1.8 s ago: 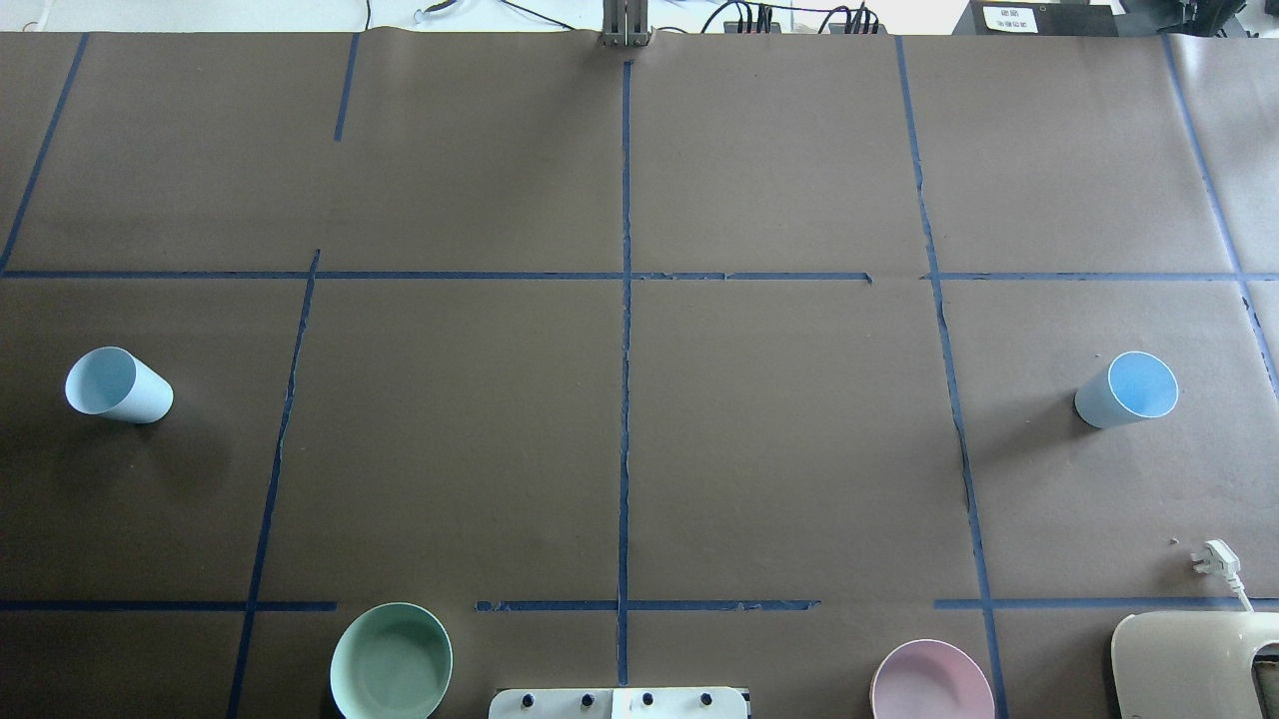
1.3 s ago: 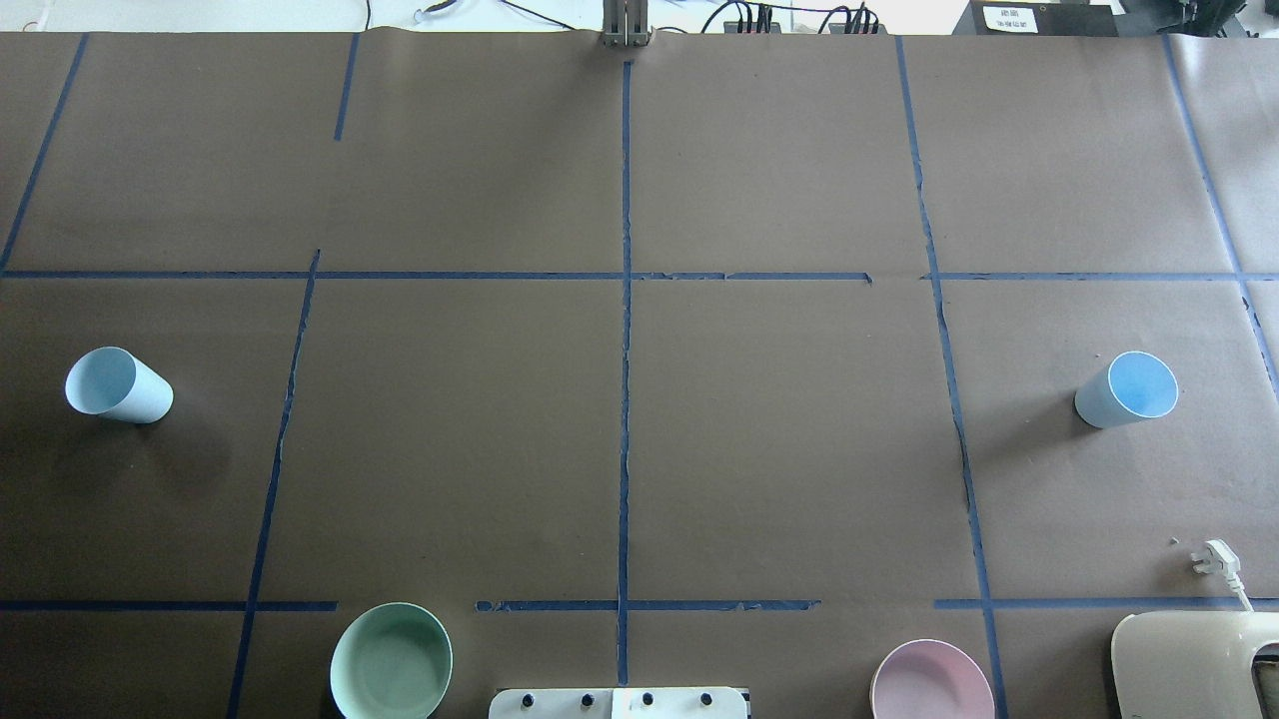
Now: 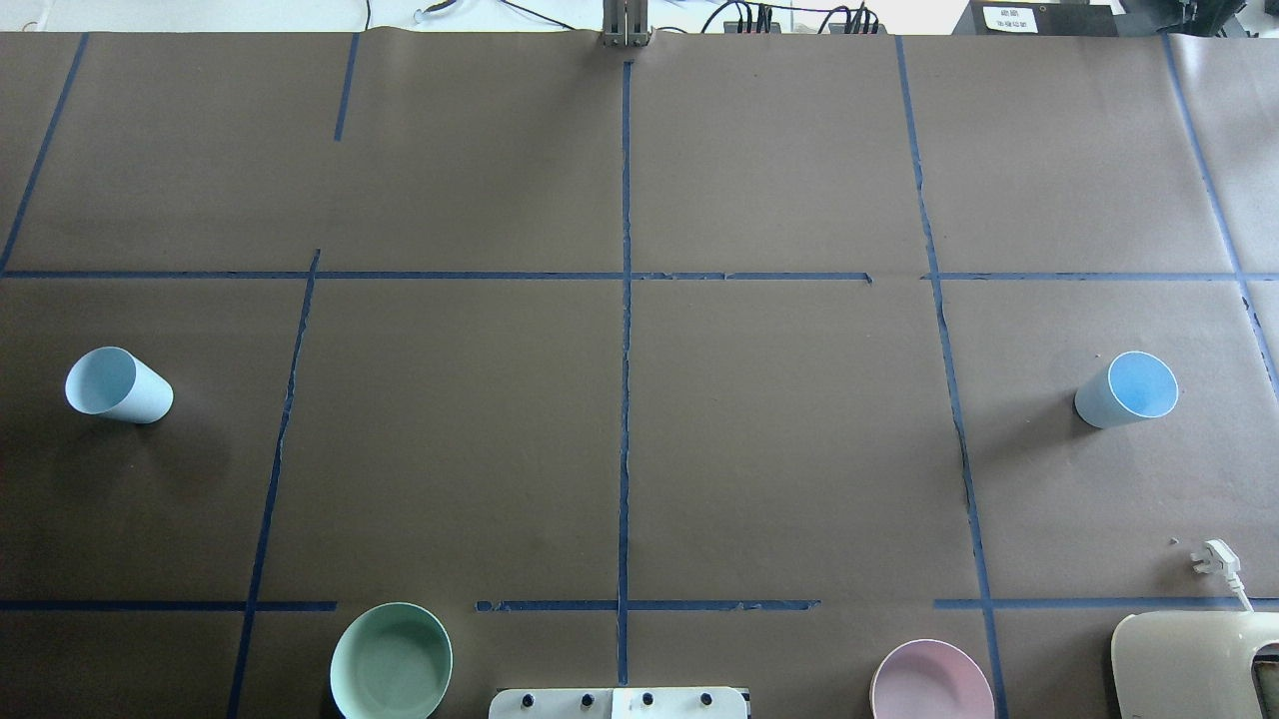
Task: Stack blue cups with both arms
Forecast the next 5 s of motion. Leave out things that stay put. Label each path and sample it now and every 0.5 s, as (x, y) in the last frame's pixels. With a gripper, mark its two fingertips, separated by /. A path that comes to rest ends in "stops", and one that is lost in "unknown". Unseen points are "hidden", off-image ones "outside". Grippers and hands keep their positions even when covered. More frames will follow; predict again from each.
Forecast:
pale blue cup: (118, 385) (119, 385) (119, 385) (120, 385) (258, 368) (409, 349) (554, 378) (623, 399) stops
robot's left gripper: outside outside/(25, 354) (22, 396)/(97, 388) (71, 412)/(120, 408) (143, 385)/(146, 384) (384, 362)/(388, 361) (576, 397)/(580, 396) (594, 415)/(598, 415) (599, 421)/(606, 420) (572, 384)/(635, 369) (524, 356)/(599, 337)
robot's right gripper: outside outside outside outside outside outside outside outside outside outside (1180, 347)/(1239, 350)

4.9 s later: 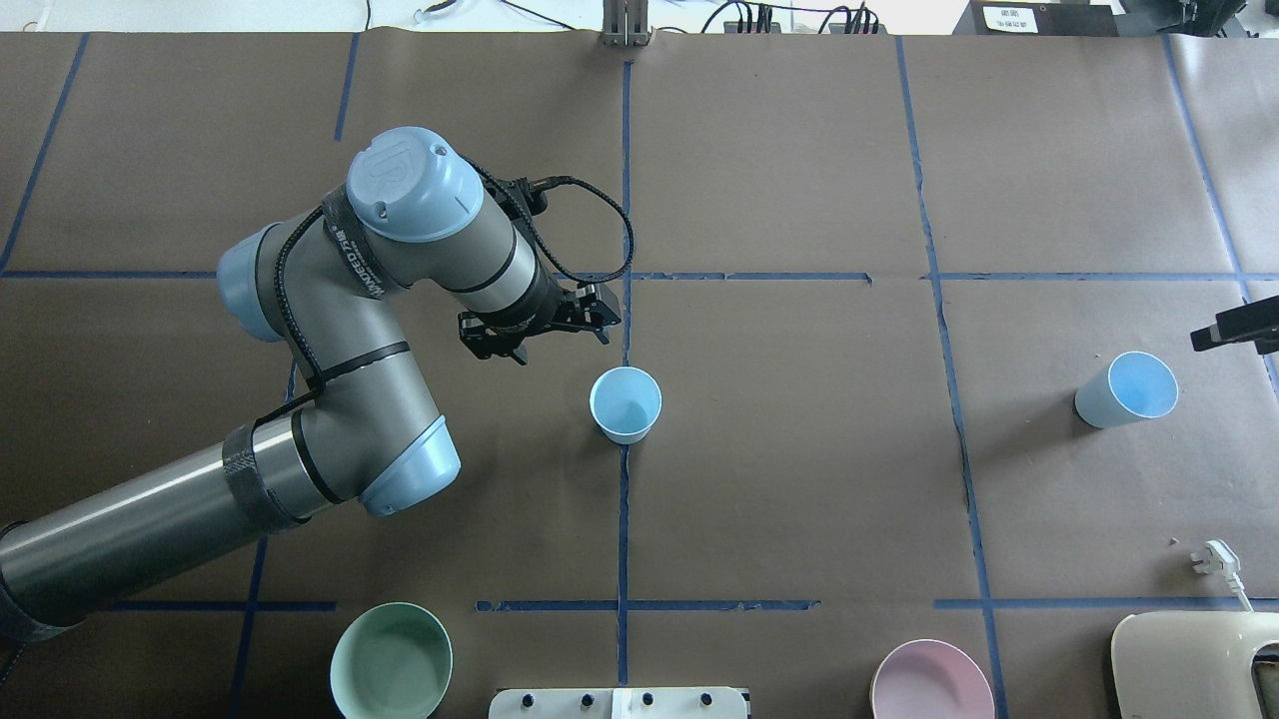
blue cup: (1127, 389) (1127, 389) (1126, 389) (1080, 369) (1007, 341) (760, 309) (698, 330) (647, 353) (629, 366) (626, 381) (626, 399)
robot's left gripper: (528, 358)/(602, 339) (519, 357)/(593, 337) (514, 358)/(587, 338) (508, 352)/(581, 332) (473, 336)/(546, 315) (425, 326)/(498, 305) (413, 325)/(485, 306) stops
robot's right gripper: (1199, 342)/(1258, 345) (1147, 368)/(1205, 369) (1122, 399)/(1176, 396) (1113, 403)/(1132, 402) (1007, 351)/(1009, 352) (776, 329)/(779, 330) (689, 345)/(692, 345) (675, 370)/(678, 371) (659, 383)/(662, 384) (656, 387)/(660, 387) (628, 378)/(684, 387)

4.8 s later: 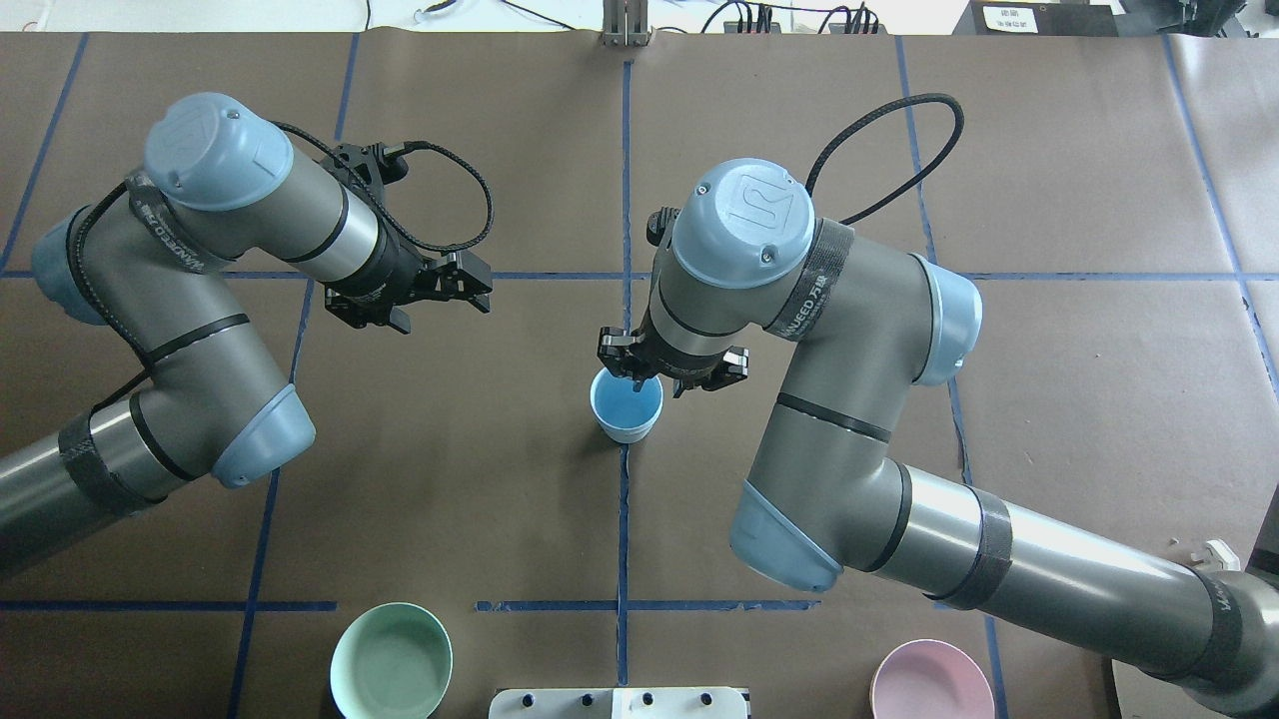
robot's left gripper: (412, 326)/(484, 306) (391, 319)/(463, 303) (168, 261)/(238, 262) outside outside outside outside outside outside outside outside
robot's right gripper: (641, 384)/(672, 389) (669, 340)/(752, 357) (952, 284)/(1035, 288) (1218, 261)/outside outside outside outside outside outside outside outside

